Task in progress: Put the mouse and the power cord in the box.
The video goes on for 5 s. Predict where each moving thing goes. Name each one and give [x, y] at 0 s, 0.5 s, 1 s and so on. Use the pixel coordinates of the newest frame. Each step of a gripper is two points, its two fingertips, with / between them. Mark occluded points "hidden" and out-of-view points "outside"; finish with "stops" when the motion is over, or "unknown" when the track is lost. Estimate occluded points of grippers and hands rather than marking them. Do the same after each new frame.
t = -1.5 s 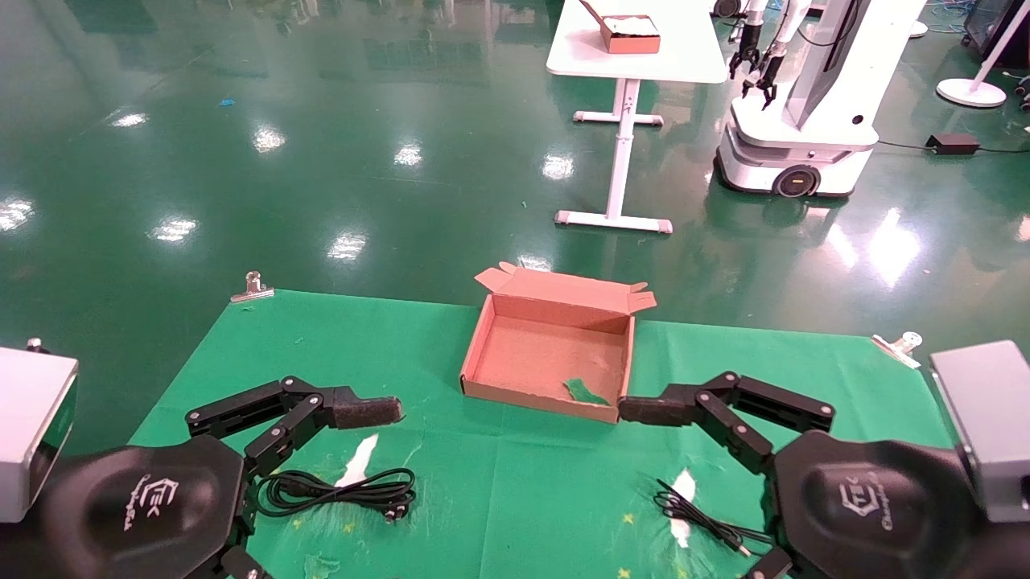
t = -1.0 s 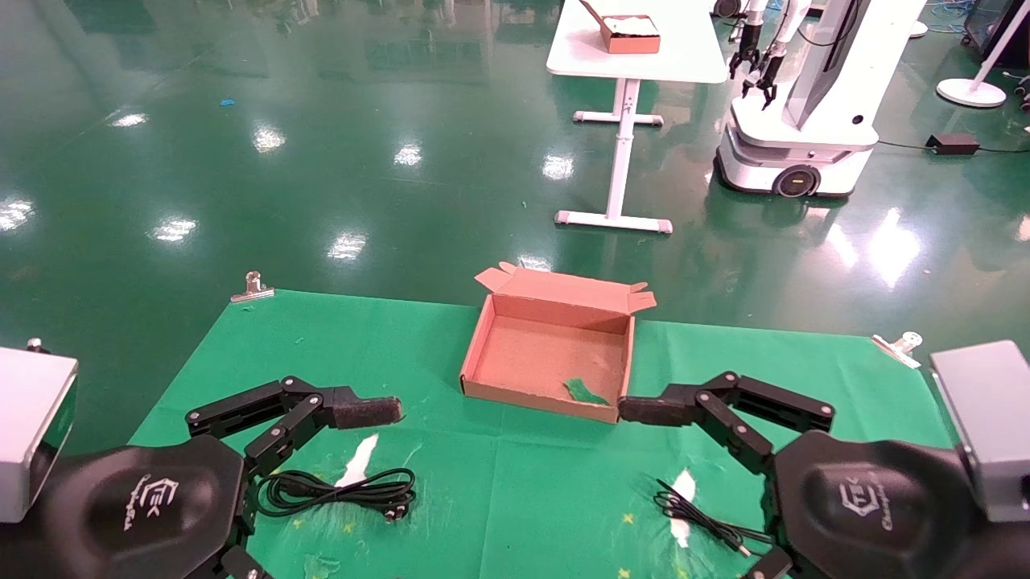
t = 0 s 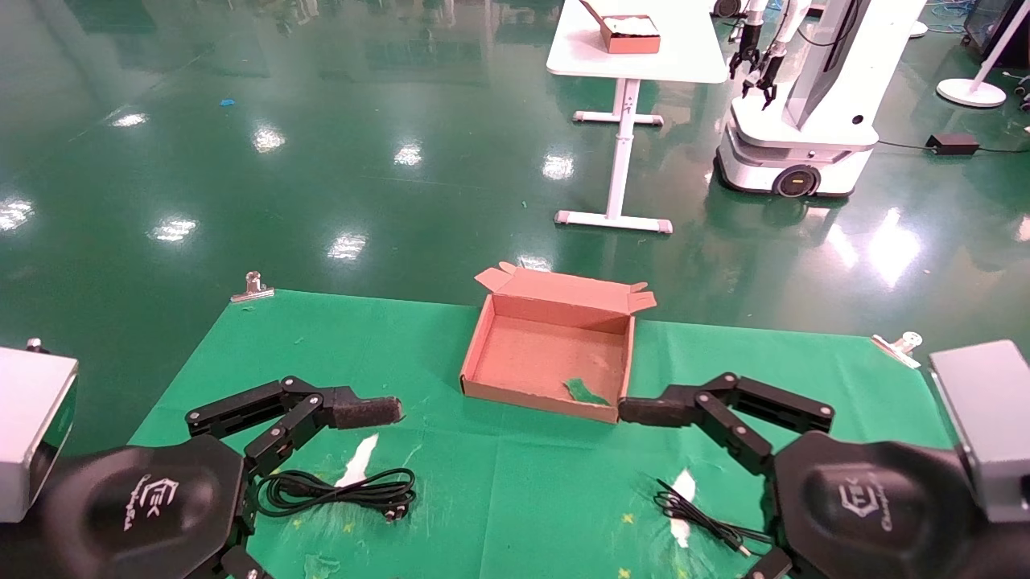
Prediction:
black bundled power cord: [336, 492] [336, 492] [336, 492] [336, 492] [336, 492] [336, 492] [338, 492] [349, 459] [369, 378] [389, 296] [396, 259]
black wired mouse: hidden hidden hidden [830, 531] [830, 531] [830, 531] [829, 530] [810, 510] [767, 463] [723, 416] [668, 394]
robot's left gripper: outside/[395, 441] [392, 537]/[394, 448] [344, 493]/[352, 428] [333, 508]/[344, 445] [315, 515]/[332, 453] [308, 517]/[326, 458] [316, 509]/[329, 466] [323, 497]/[329, 477] [313, 475]/[316, 464] [354, 346]/[353, 336] [411, 183]/[408, 174]
robot's right gripper: [638, 548]/[646, 416] [720, 530]/[727, 440] [730, 532]/[729, 462] [729, 540]/[723, 473] [731, 544]/[724, 478] [732, 544]/[726, 481] [727, 536]/[722, 488] [722, 522]/[720, 502] [730, 500]/[730, 492] [738, 356]/[738, 349] [624, 260]/[625, 254]

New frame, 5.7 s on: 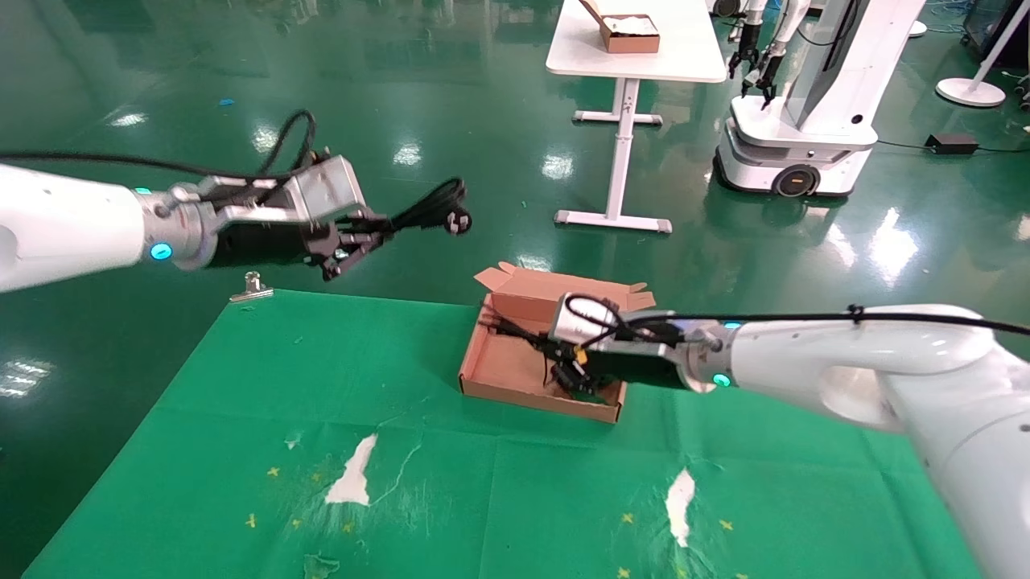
black bundled power cord: [401, 222] [455, 253] [509, 285] [540, 320] [562, 355] [550, 384] stops
robot's left gripper: [388, 241]/[385, 232] [397, 251]/[395, 242] [480, 299]/[478, 291] [531, 351]/[531, 343] [535, 350]/[535, 339] [539, 383]/[535, 355] [536, 418]/[519, 364] [505, 442]/[480, 367] [438, 504]/[423, 395] outside/[380, 442] outside/[385, 434]
robot's right gripper: [549, 334]/[551, 328] [569, 322]/[574, 311] [709, 247]/[731, 220] [769, 249]/[807, 202] [769, 252]/[812, 199] [749, 241]/[796, 189] [717, 240]/[765, 185] [678, 283]/[720, 217] [639, 422]/[663, 321] outside/[632, 435] [628, 561]/[636, 419]

